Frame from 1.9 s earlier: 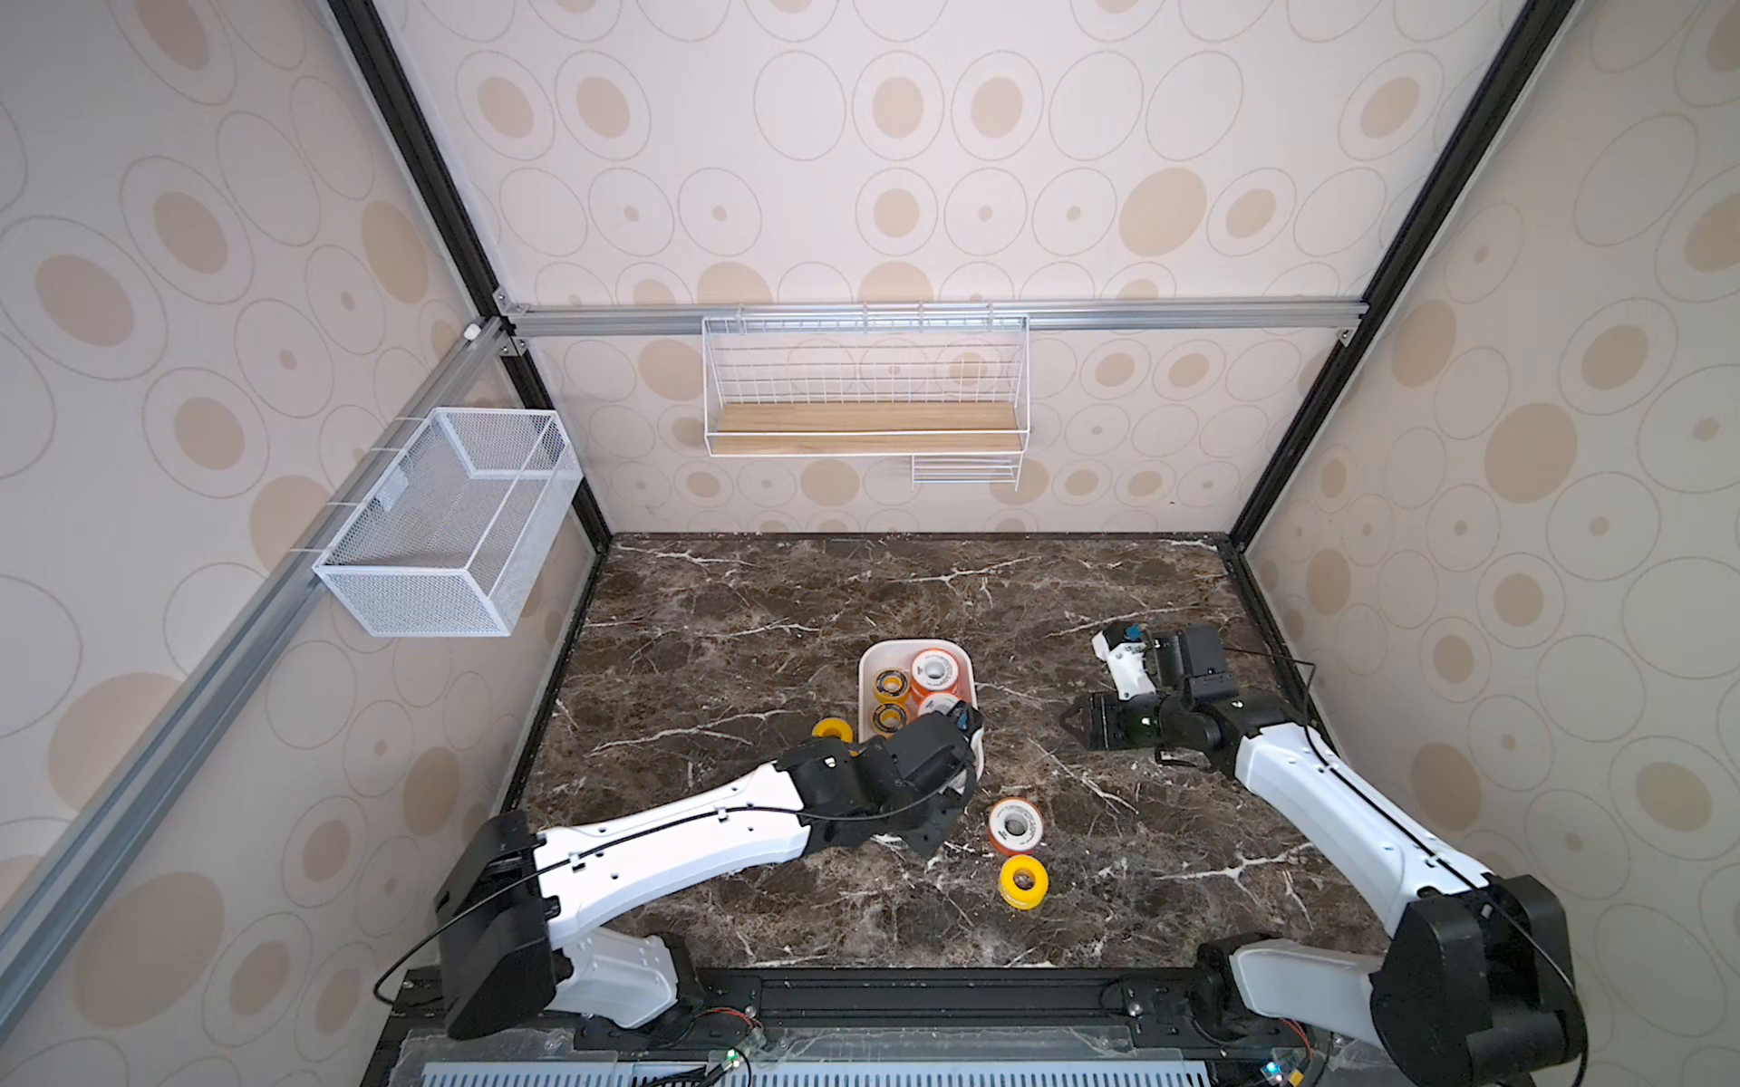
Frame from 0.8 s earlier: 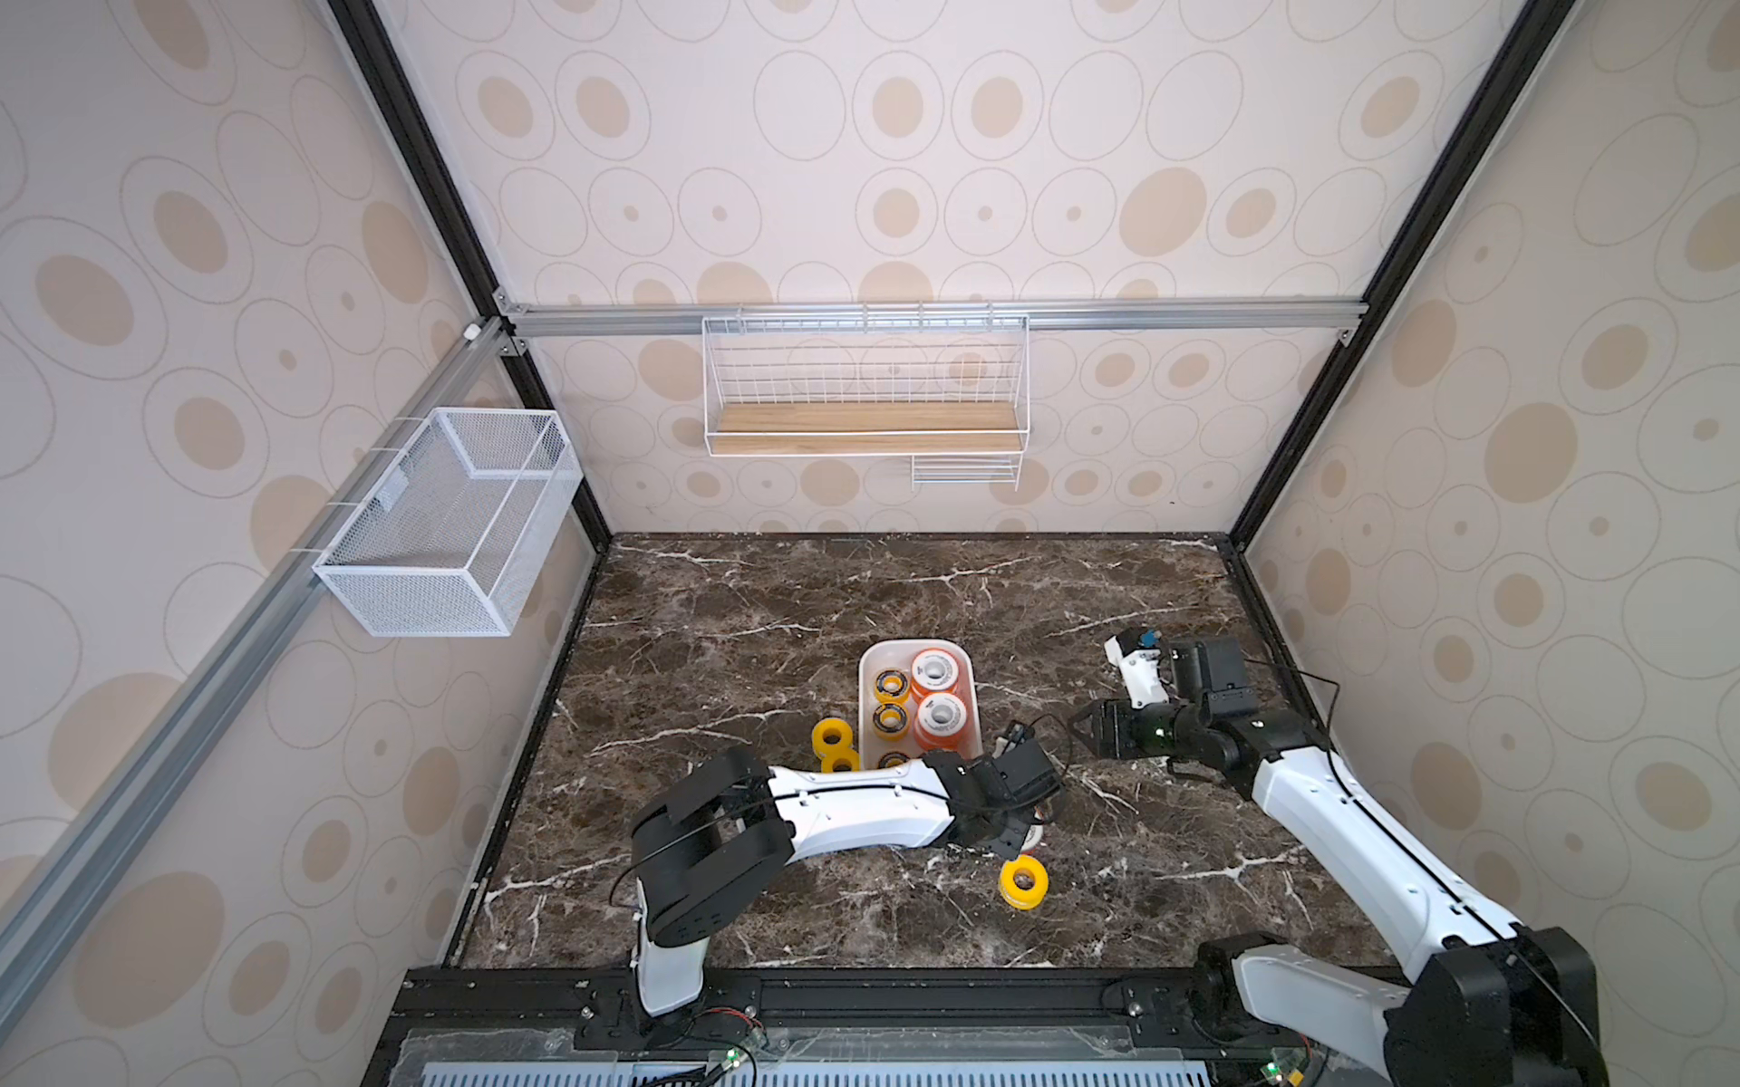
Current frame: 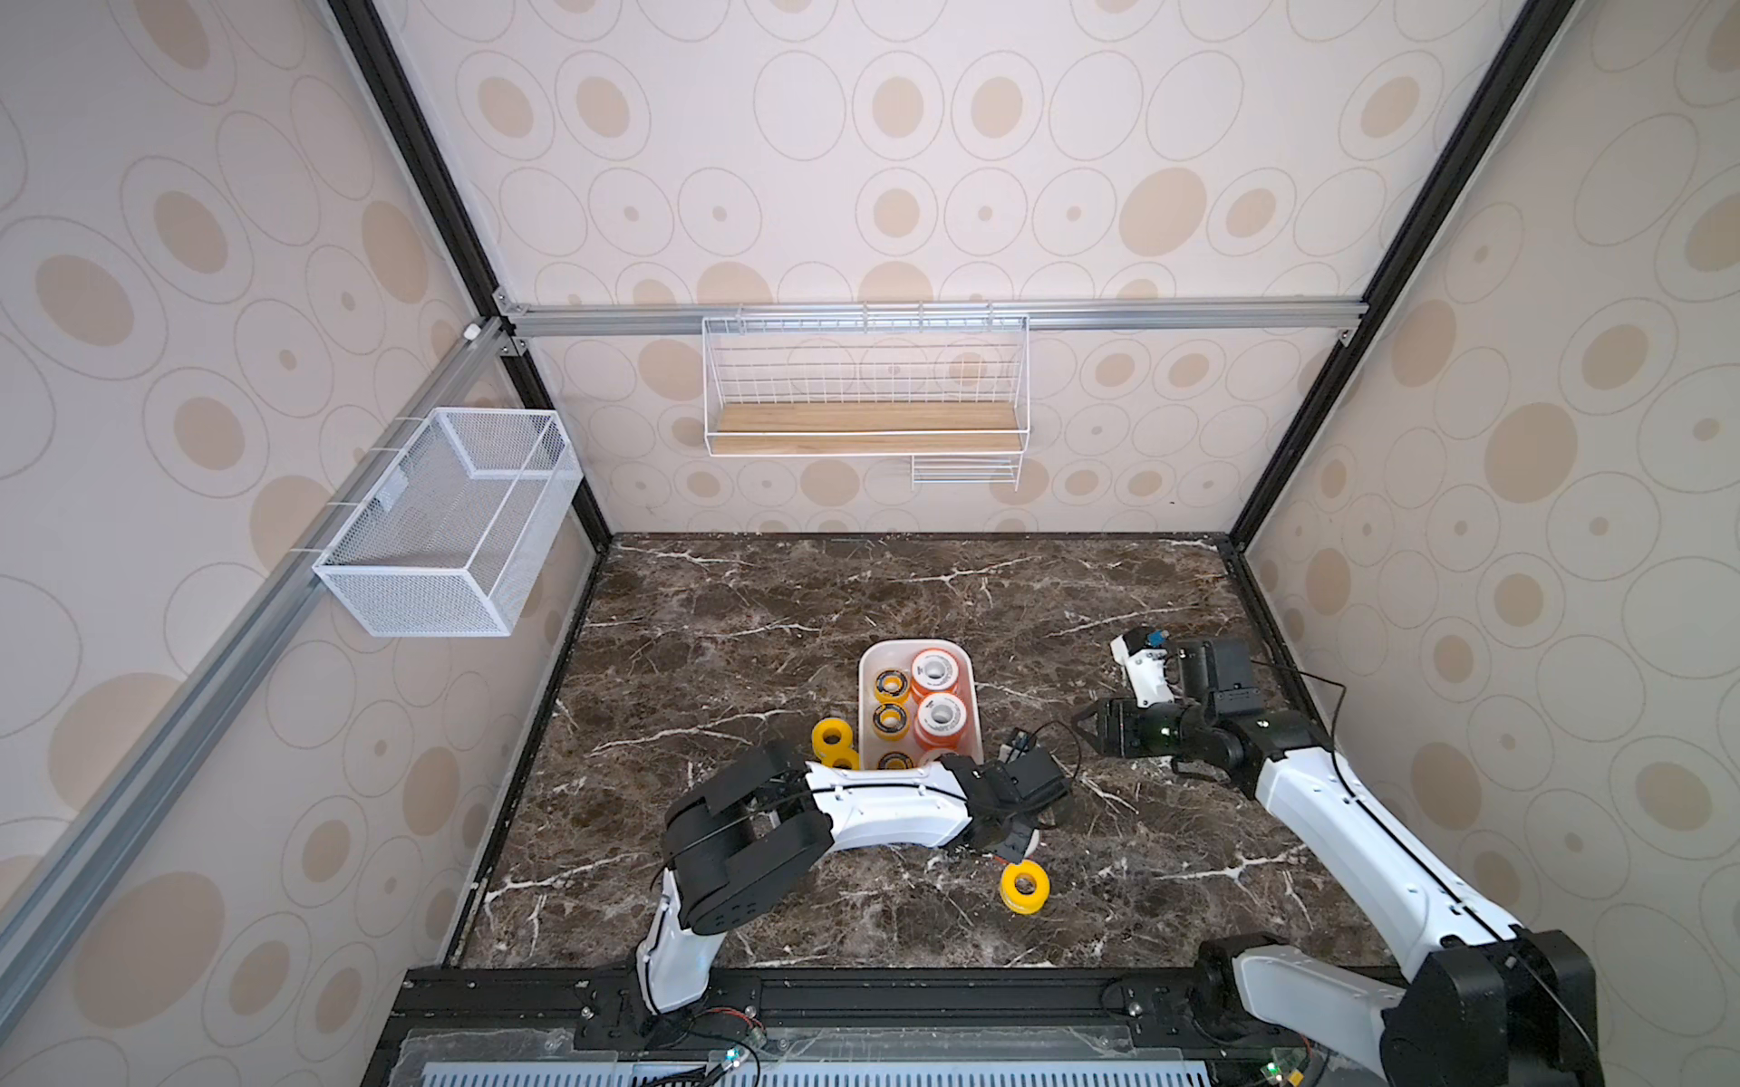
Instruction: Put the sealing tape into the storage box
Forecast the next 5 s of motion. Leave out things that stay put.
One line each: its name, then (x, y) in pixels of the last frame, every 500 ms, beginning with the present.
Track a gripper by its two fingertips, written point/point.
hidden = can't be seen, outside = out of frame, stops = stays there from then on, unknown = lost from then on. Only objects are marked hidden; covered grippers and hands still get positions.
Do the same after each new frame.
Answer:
white and orange tape roll: (1017, 826) (1014, 813) (948, 762) stops
robot's left gripper: (990, 821)/(1009, 830) (988, 799)/(1006, 807) (930, 738)/(949, 743) (899, 738)/(917, 743) (903, 743)/(921, 748) (913, 750)/(931, 756) (922, 751)/(941, 758) (920, 752)/(944, 760) (908, 715)/(946, 728) (830, 692)/(871, 699) (736, 711)/(784, 713)
robot's right gripper: (1074, 723)/(1108, 722) (1072, 727)/(1106, 726) (1044, 737)/(1070, 737) (994, 749)/(1010, 746) (982, 751)/(994, 749) (976, 752)/(984, 751) (975, 753)/(982, 753) (974, 753)/(982, 753) (987, 735)/(1005, 731) (1017, 767)/(1044, 756) (1029, 829)/(1071, 806)

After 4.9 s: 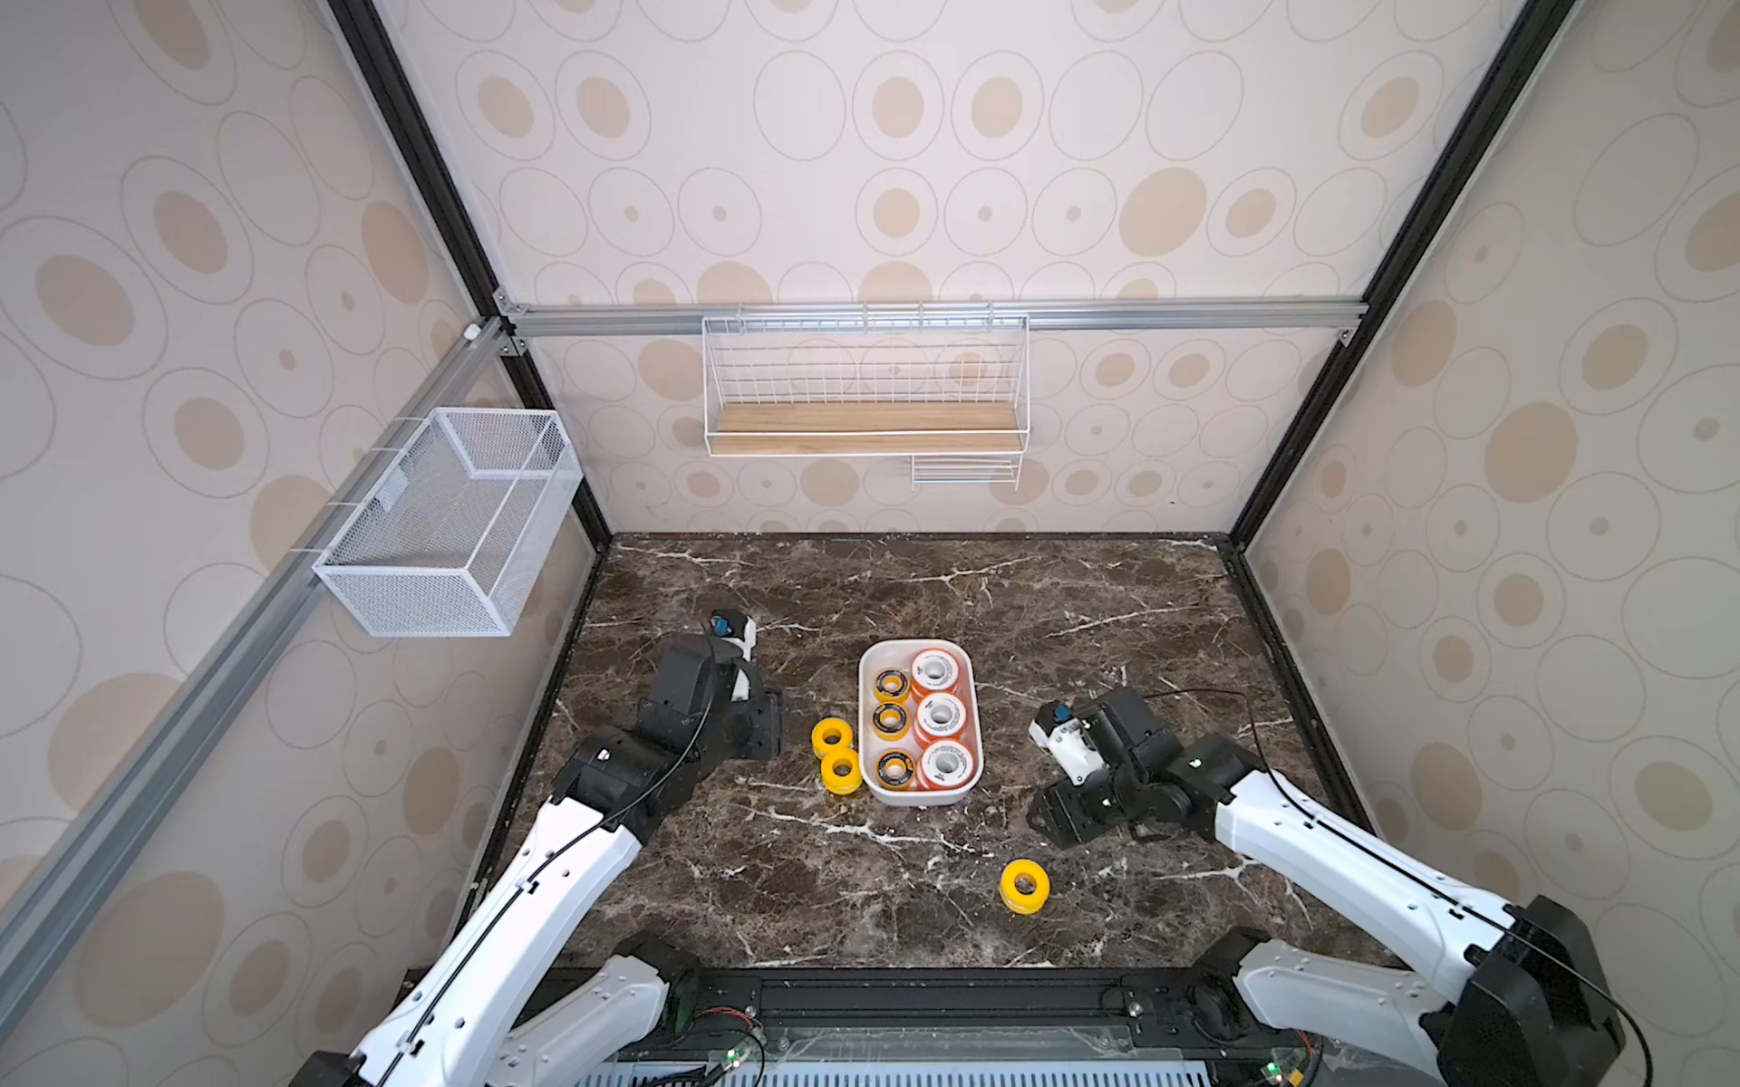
yellow tape roll: (1025, 886) (1025, 886) hidden hidden hidden (1003, 829) (949, 766) (905, 679) (895, 660) stops
robot's right gripper: (1031, 821)/(1069, 800) (1010, 884)/(1058, 839) (1005, 901)/(1051, 853) (1007, 898)/(1044, 861) (1011, 893)/(1043, 862) (996, 855)/(1029, 828) (942, 766)/(972, 745) (891, 683)/(920, 667) (876, 663)/(905, 648) stops

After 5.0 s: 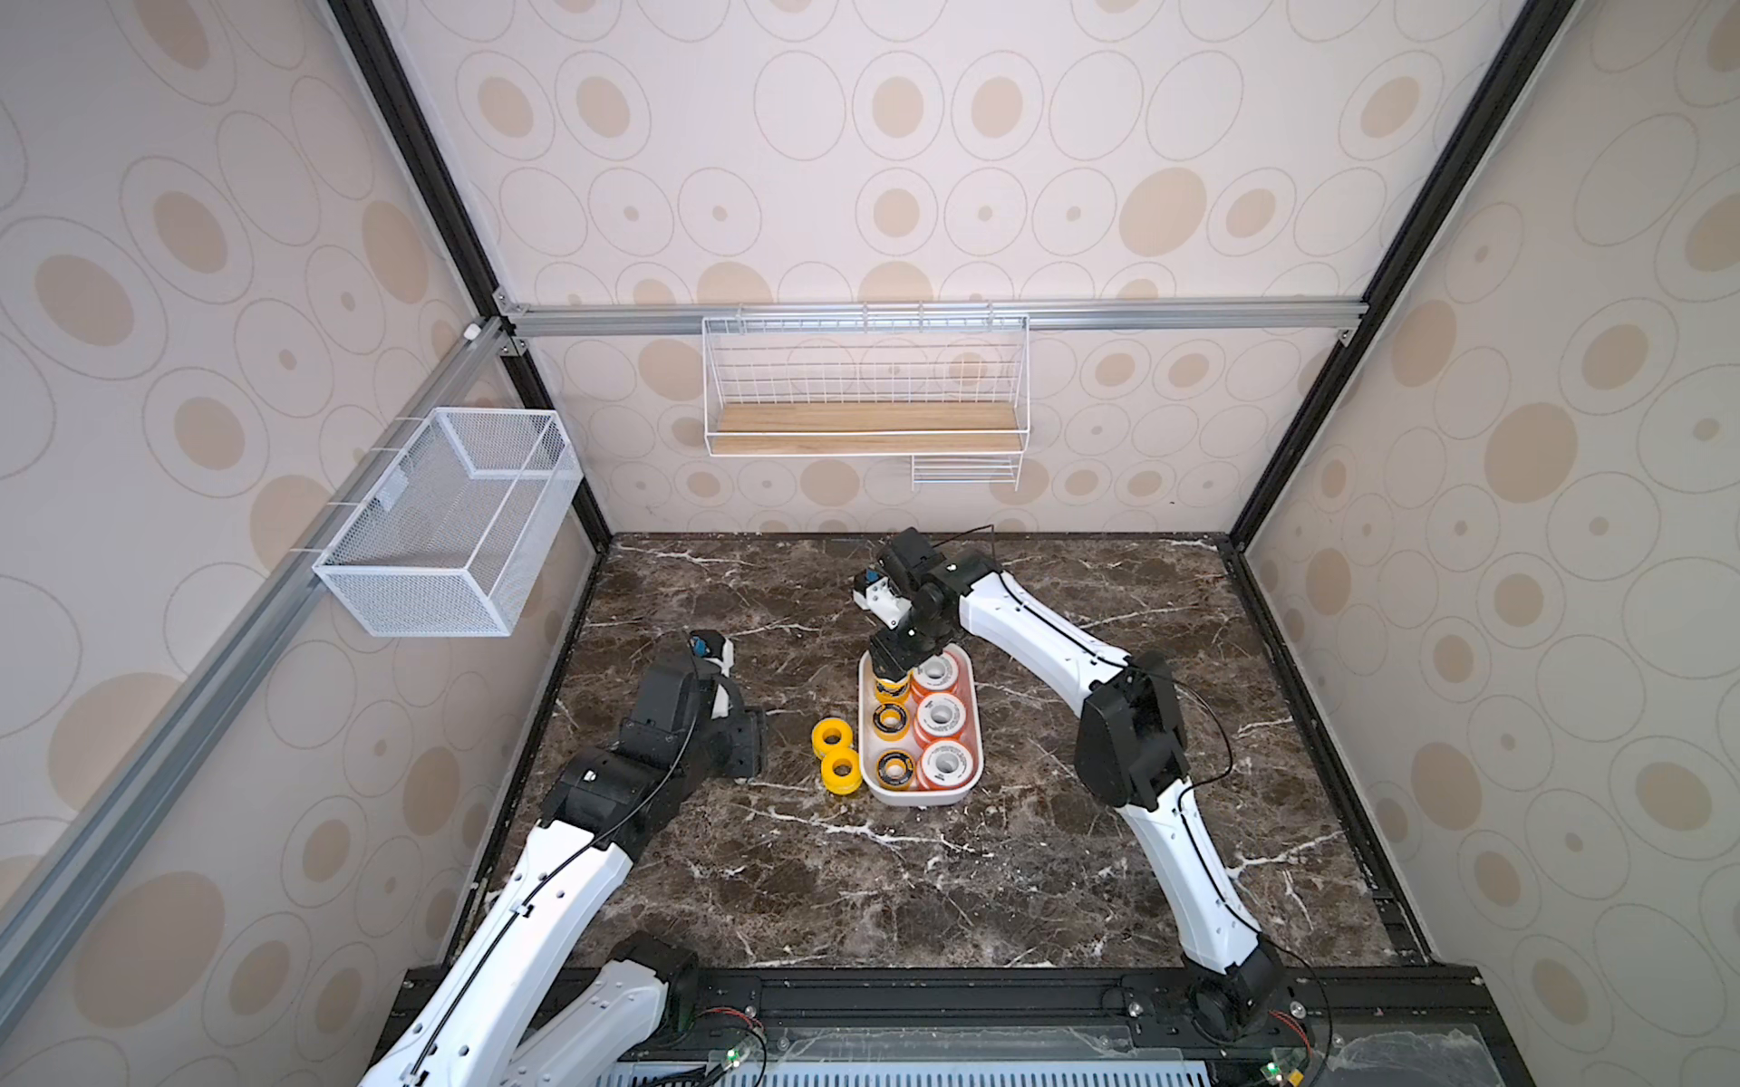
robot's left gripper: (716, 723)/(766, 723) (715, 723)/(765, 723) (715, 723)/(765, 723) (721, 726)/(772, 726) (748, 740)/(798, 740) (766, 729)/(814, 722) (778, 731)/(823, 723) (794, 731)/(841, 727) (799, 734)/(852, 733) stops
robot's right gripper: (876, 674)/(905, 654) (873, 672)/(903, 650) (872, 673)/(904, 649) (885, 669)/(919, 645) (971, 691)/(1003, 681) (976, 702)/(1000, 700) (965, 690)/(985, 688) (967, 692)/(980, 692) stops

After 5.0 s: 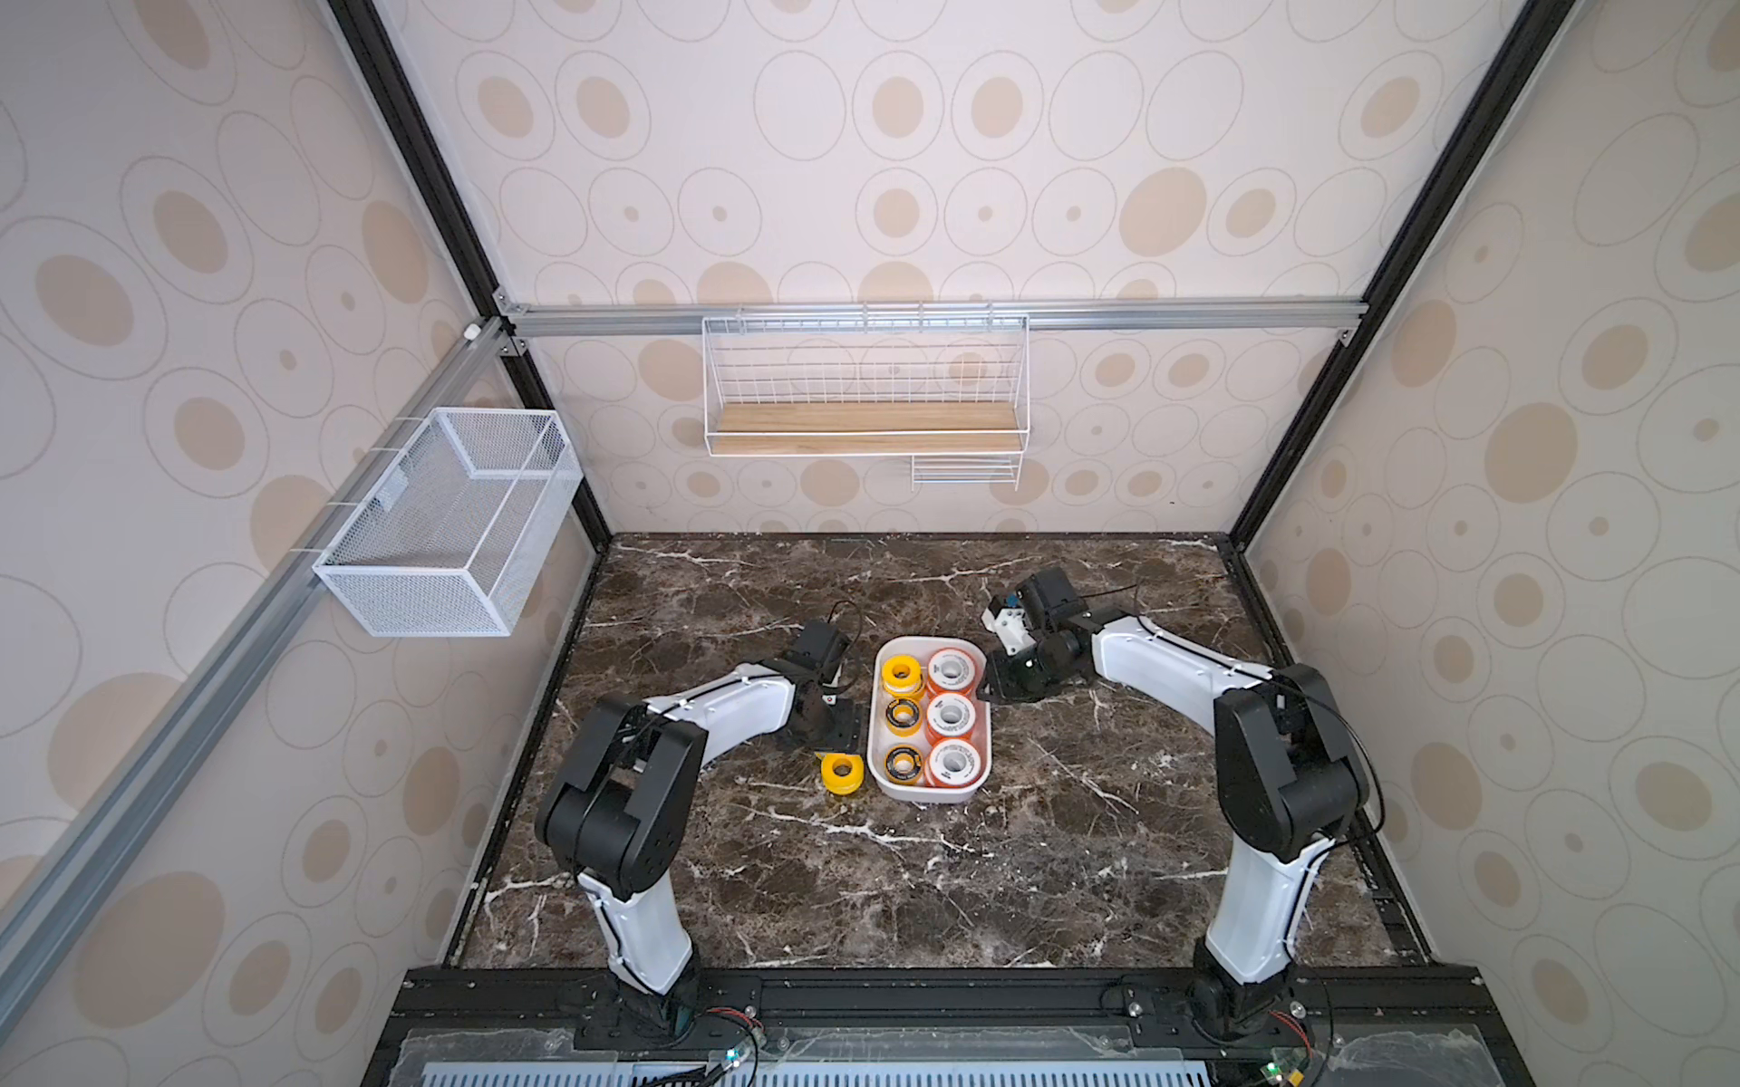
yellow tape roll: hidden (826, 731) (821, 721) (842, 702) (875, 710) stops
robot's left gripper: (812, 739)/(858, 741) (810, 734)/(849, 736) (804, 715)/(843, 717) (818, 690)/(858, 692) (861, 699)/(900, 707) (866, 701)/(904, 712) (869, 707)/(906, 718) (868, 705)/(908, 716) (866, 703)/(907, 715) (849, 676)/(894, 687) (755, 695)/(803, 695)
robot's right gripper: (979, 695)/(992, 694) (976, 696)/(989, 695) (971, 699)/(984, 698) (957, 698)/(970, 697) (954, 699)/(967, 697) (954, 699)/(967, 697) (954, 699)/(967, 698) (954, 700)/(968, 698) (954, 702)/(969, 700) (953, 700)/(974, 697) (933, 703)/(953, 691)

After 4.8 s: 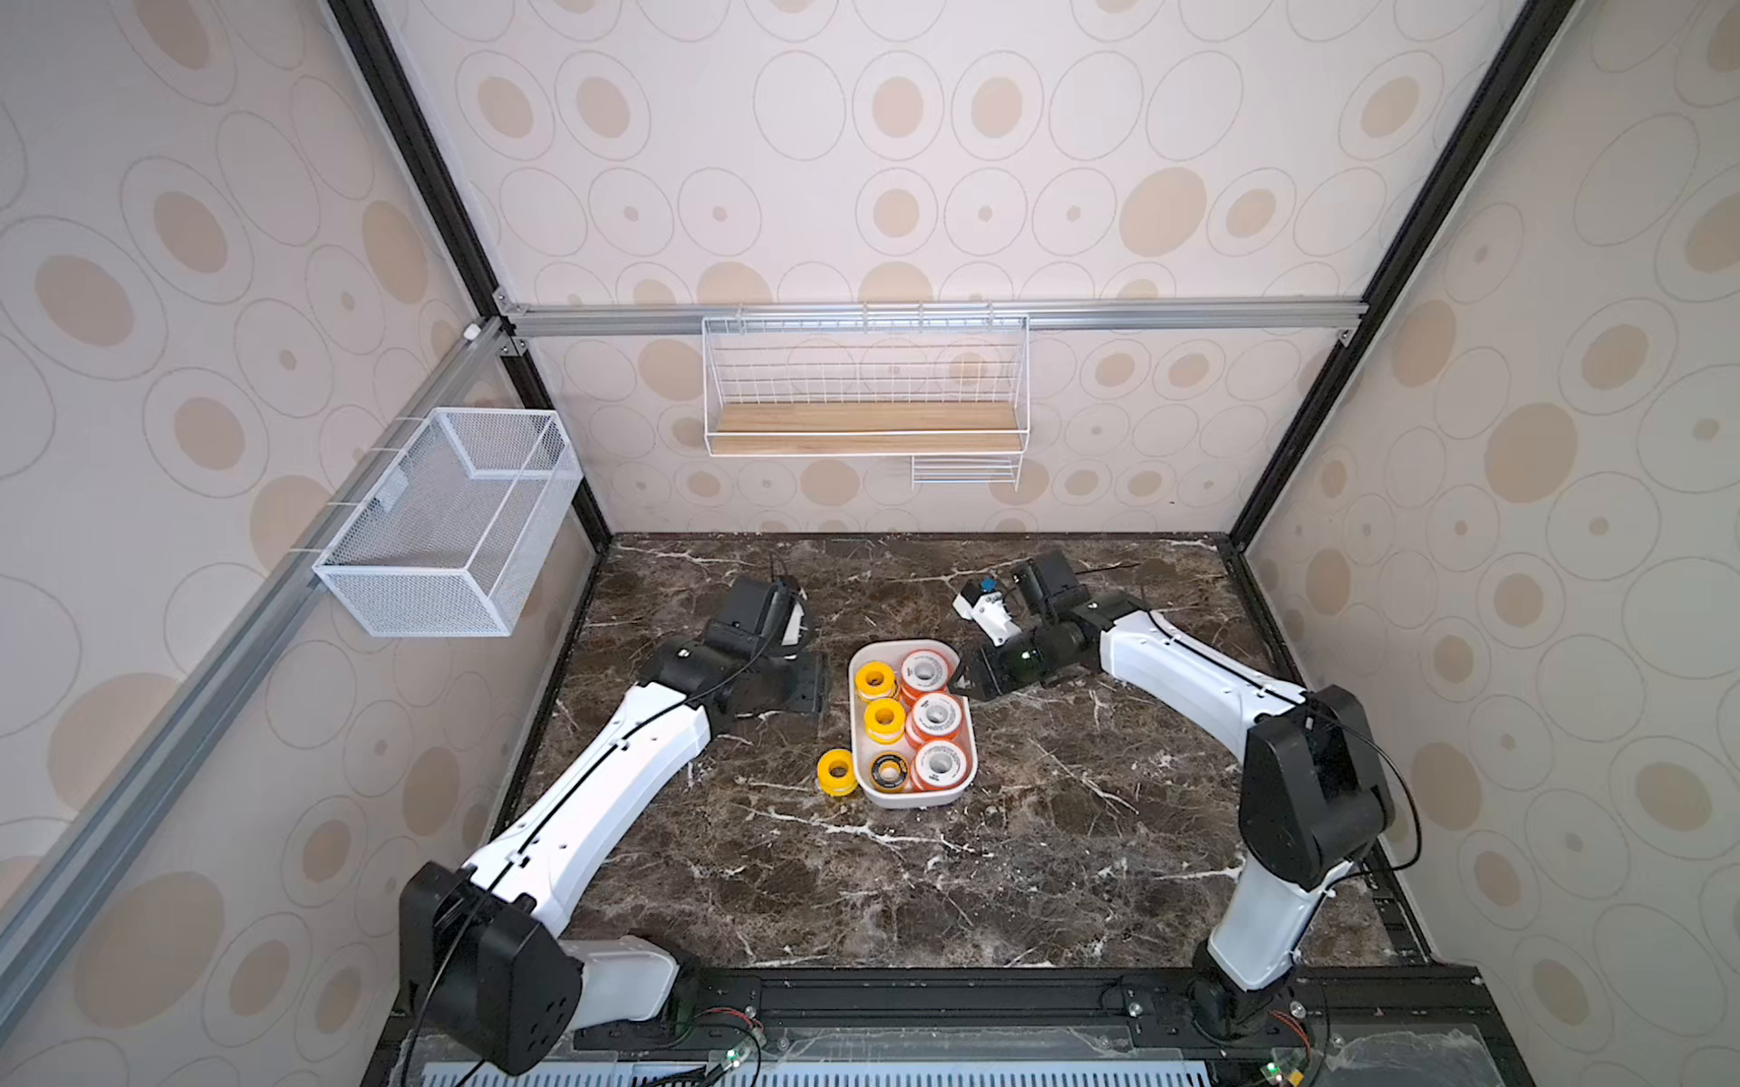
robot's left gripper: (787, 681)/(834, 684) (707, 723)/(757, 718) (691, 718)/(742, 713) (701, 722)/(751, 717) (764, 751)/(816, 746) (801, 773)/(856, 774) (812, 768)/(865, 772) (816, 764)/(864, 770) stops
robot's right gripper: (949, 689)/(971, 681) (872, 748)/(889, 728) (813, 789)/(829, 767) (826, 769)/(849, 747) (873, 717)/(899, 700) (977, 701)/(1001, 698) (975, 699)/(996, 698) stops

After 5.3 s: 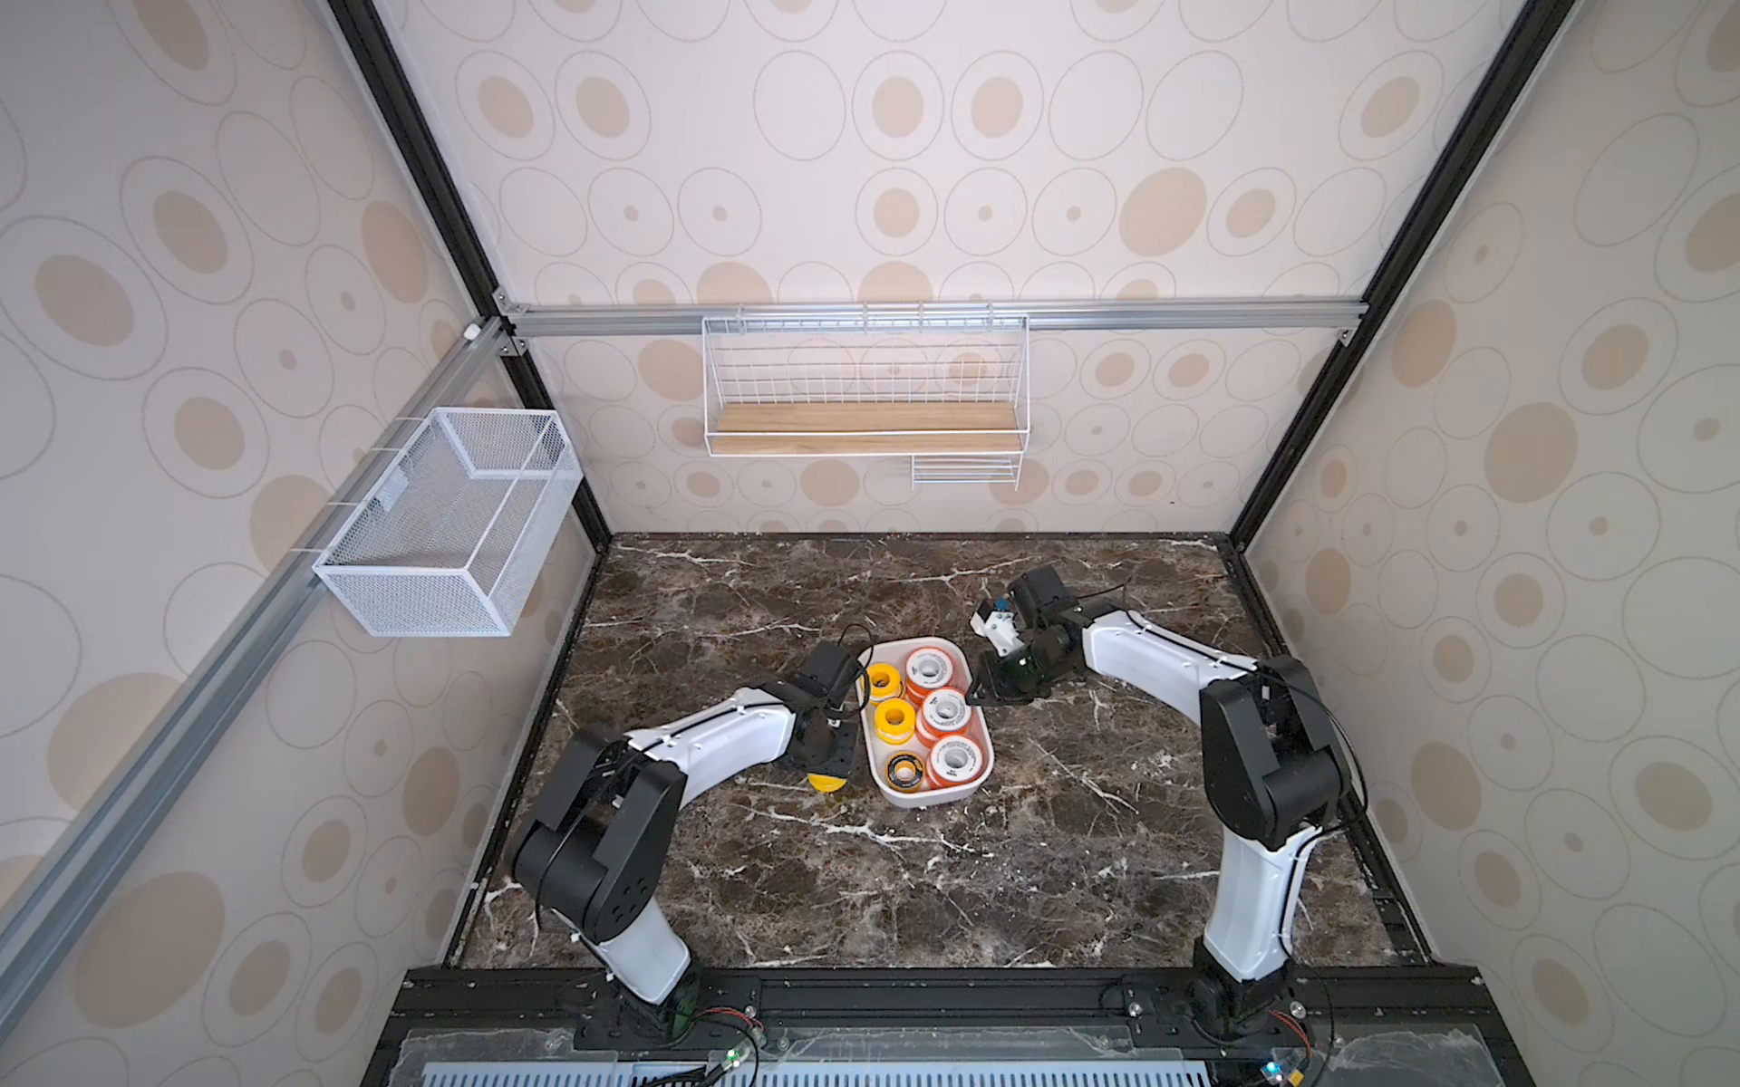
yellow tape roll: (824, 769) (826, 767) (830, 757) (849, 745) (890, 748) (913, 763) stops
robot's left gripper: (814, 757)/(851, 762) (813, 754)/(850, 759) (816, 750)/(855, 754) (835, 730)/(875, 735) (882, 733)/(921, 744) (902, 745)/(940, 760) (903, 754)/(939, 770) (903, 754)/(939, 770) (902, 751)/(939, 767) (900, 747)/(941, 766) (881, 723)/(924, 741)

